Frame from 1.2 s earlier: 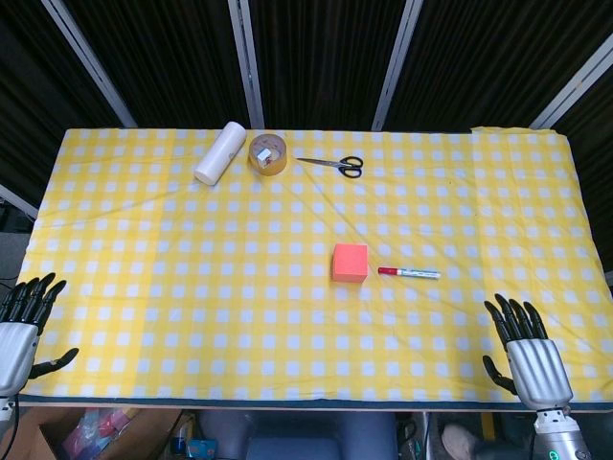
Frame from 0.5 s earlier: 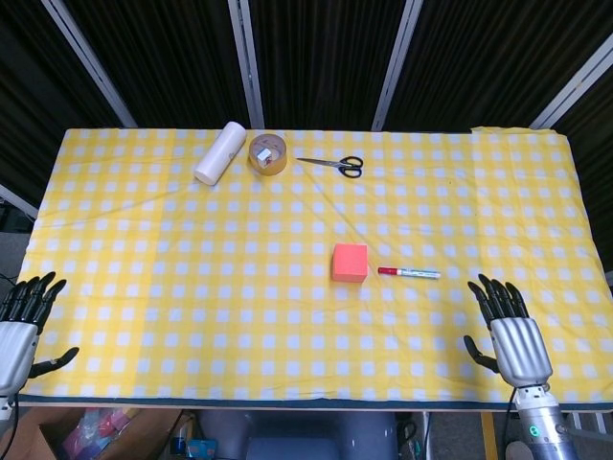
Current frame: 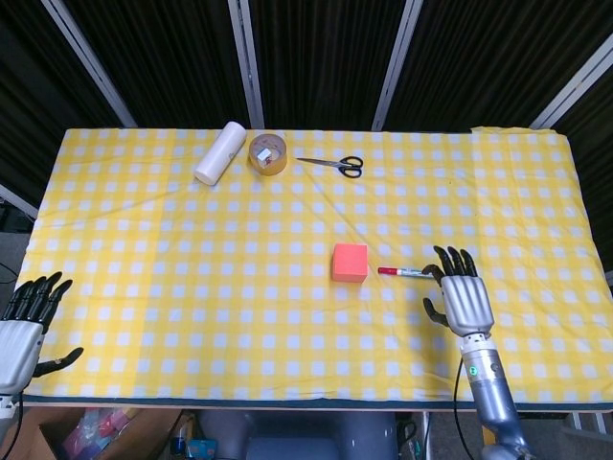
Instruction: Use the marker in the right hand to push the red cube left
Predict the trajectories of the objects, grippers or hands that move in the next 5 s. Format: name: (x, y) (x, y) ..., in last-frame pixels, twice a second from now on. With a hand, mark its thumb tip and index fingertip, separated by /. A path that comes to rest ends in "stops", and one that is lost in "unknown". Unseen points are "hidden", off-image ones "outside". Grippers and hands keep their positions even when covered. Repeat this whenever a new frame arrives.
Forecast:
red cube: (350, 263) (350, 263) (350, 263) (350, 263) (350, 263) (350, 263) (350, 263) (350, 263) (349, 263) (346, 262) (333, 258)
white marker with red cap: (409, 273) (409, 273) (409, 273) (409, 273) (409, 272) (408, 269) (419, 261) (411, 267) (408, 270) (393, 272) (379, 268)
right robot hand: (425, 299)/(423, 272) (417, 287)/(416, 265) (414, 279)/(415, 262) (416, 277)/(418, 263) (418, 275)/(419, 267) (419, 273)/(420, 266) (430, 266)/(431, 259) (421, 273)/(423, 266) (417, 275)/(419, 268) (402, 277)/(404, 271) (388, 273)/(390, 267)

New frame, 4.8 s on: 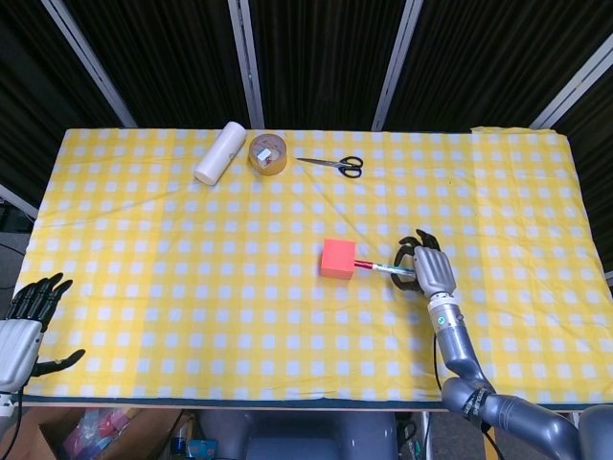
red cube: (338, 259) (322, 256) (321, 256) (321, 256) (297, 254) (282, 255) (281, 255) (278, 254) (261, 254) (242, 258) (228, 262)
white marker with red cap: (385, 268) (368, 267) (379, 269) (371, 268) (344, 265) (332, 267) (340, 270) (330, 264) (308, 259) (293, 264) (286, 267)
left robot hand: (84, 350)/(72, 281) (85, 351)/(73, 281) (86, 352)/(74, 282) (86, 352)/(75, 282) (84, 353)/(72, 282) (78, 354)/(65, 283) (80, 354)/(67, 283) (81, 354)/(69, 283) (79, 356)/(66, 284) (76, 358)/(63, 286) (75, 359)/(63, 287)
right robot hand: (394, 274)/(396, 267) (377, 272)/(379, 266) (388, 274)/(390, 267) (380, 273)/(382, 266) (354, 270)/(355, 263) (340, 272)/(342, 265) (349, 275)/(351, 268) (339, 270)/(341, 263) (318, 266)/(320, 259) (301, 269)/(303, 262) (295, 271)/(296, 264)

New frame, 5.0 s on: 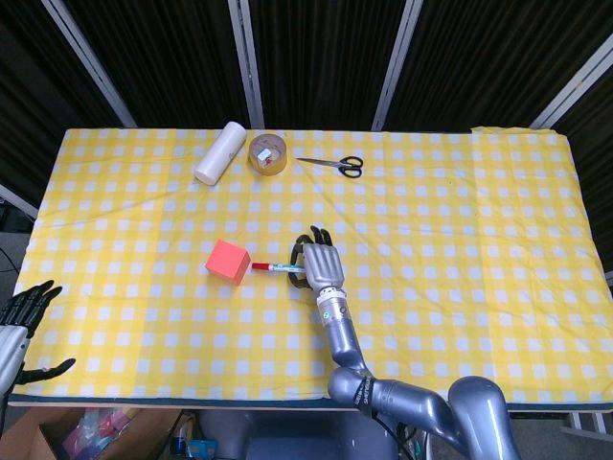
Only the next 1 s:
white marker with red cap: (283, 267) (335, 263) (371, 266)
left robot hand: (75, 359)/(62, 287) (78, 359)/(66, 287) (88, 359)/(79, 287)
right robot hand: (291, 271)/(292, 264) (344, 267)/(345, 260) (379, 271)/(380, 264)

